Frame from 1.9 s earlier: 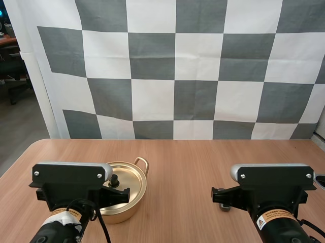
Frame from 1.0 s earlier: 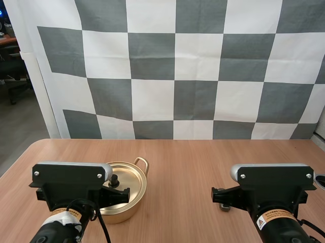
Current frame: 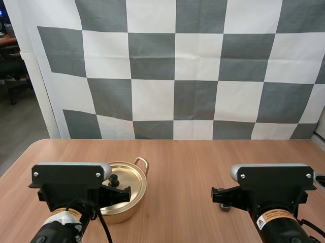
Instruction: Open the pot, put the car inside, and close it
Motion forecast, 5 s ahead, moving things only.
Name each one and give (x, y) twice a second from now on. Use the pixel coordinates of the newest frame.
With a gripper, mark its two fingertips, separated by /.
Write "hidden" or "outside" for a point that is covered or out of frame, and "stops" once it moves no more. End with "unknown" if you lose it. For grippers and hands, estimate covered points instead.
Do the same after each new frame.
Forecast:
robot's left gripper: (100, 172)/(100, 172) (96, 167)/(96, 167) (76, 124)/(76, 124) (78, 134)/(78, 134) (87, 135)/(87, 135) (81, 123)/(100, 132) (99, 155)/(123, 165) (99, 160)/(122, 169) (101, 164)/(125, 172) (101, 174)/(124, 182) (101, 175)/(124, 183)
robot's right gripper: (245, 173)/(245, 173) (246, 166)/(246, 166) (277, 108)/(277, 108) (278, 113)/(279, 113) (252, 119)/(252, 119) (242, 115)/(247, 114) (222, 131)/(249, 123) (221, 131)/(248, 123) (220, 131)/(248, 123) (219, 131)/(247, 123) (218, 132)/(245, 124)

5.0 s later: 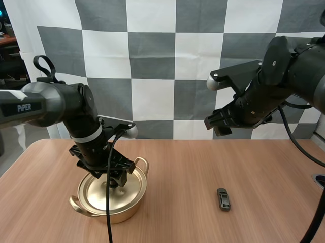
gold pot lid with black knob: (112, 188) (112, 188) (112, 186) (111, 165) (105, 95) (101, 50) (101, 46) (103, 46) (103, 46) (103, 45) (103, 43)
robot's left gripper: (101, 174)/(124, 183) (102, 177)/(125, 185) (110, 179)/(119, 182) (109, 160)/(118, 163) (100, 86)/(110, 91) (95, 43)/(107, 49) (96, 39)/(108, 45) stops
robot's right gripper: (218, 132)/(245, 124) (216, 132)/(243, 124) (215, 131)/(243, 124) (218, 134)/(245, 126) (213, 150)/(239, 146) (212, 184)/(237, 179) (214, 194)/(239, 189) (213, 198)/(237, 192) (213, 199)/(237, 193) (213, 199)/(237, 193) (221, 199)/(231, 196)

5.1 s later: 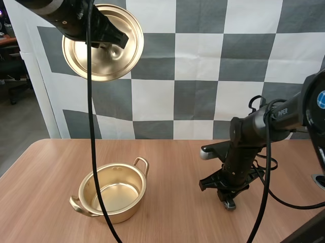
small gray toy car: (227, 199) (207, 156) (167, 138) (120, 154) (115, 175) (115, 187) (116, 191) (115, 191) (115, 192) (115, 195) (115, 195)
robot's left gripper: (97, 36)/(109, 41) outside outside outside outside outside outside outside outside outside outside
robot's right gripper: (221, 197)/(231, 195) (212, 150)/(223, 147) (158, 130)/(167, 124) (117, 150)/(126, 142) (105, 178)/(113, 170) (110, 190)/(117, 180) (110, 193)/(117, 184) (110, 194)/(117, 185) (110, 194)/(117, 184) (108, 199)/(121, 180) (121, 166)/(135, 148)

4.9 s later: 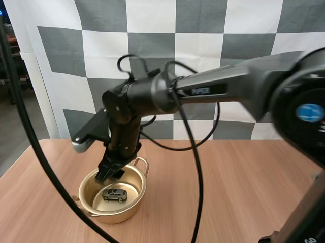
gold pot lid with black knob: hidden hidden hidden (91, 100) (99, 173) (100, 193) (105, 187) (110, 183) (110, 186) (110, 189) (112, 189)
robot's left gripper: outside outside (68, 7)/(83, 13) (90, 97)/(101, 101) (98, 176)/(108, 180) (100, 188)/(110, 192) (108, 175)/(117, 178) (109, 172)/(118, 175) (110, 175)/(119, 178) (109, 178)/(118, 181) (109, 182)/(118, 185)
robot's right gripper: (113, 179)/(127, 160) (176, 114)/(182, 109) (246, 77)/(247, 77) (242, 77)/(242, 77) (241, 74)/(241, 74) (240, 74)/(240, 74) (240, 75)/(240, 75) (240, 75)/(240, 75) (240, 75)/(240, 75) (240, 77)/(240, 77) (240, 78)/(241, 78)

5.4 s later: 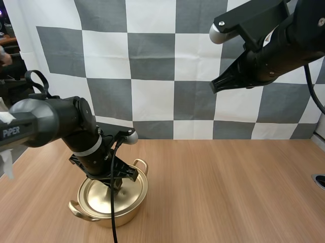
robot's left gripper: (111, 182)/(120, 185) (104, 157)/(125, 164) (86, 49)/(91, 51) outside (20, 26)/(20, 26) (75, 112)/(75, 112) (94, 164)/(94, 164) (95, 174)/(96, 174) stops
robot's right gripper: (240, 78)/(241, 78) (236, 78)/(236, 78) (253, 41)/(253, 41) outside outside (254, 112)/(254, 112) (237, 173)/(241, 172) (239, 173)/(239, 173) (236, 173)/(236, 173) stops

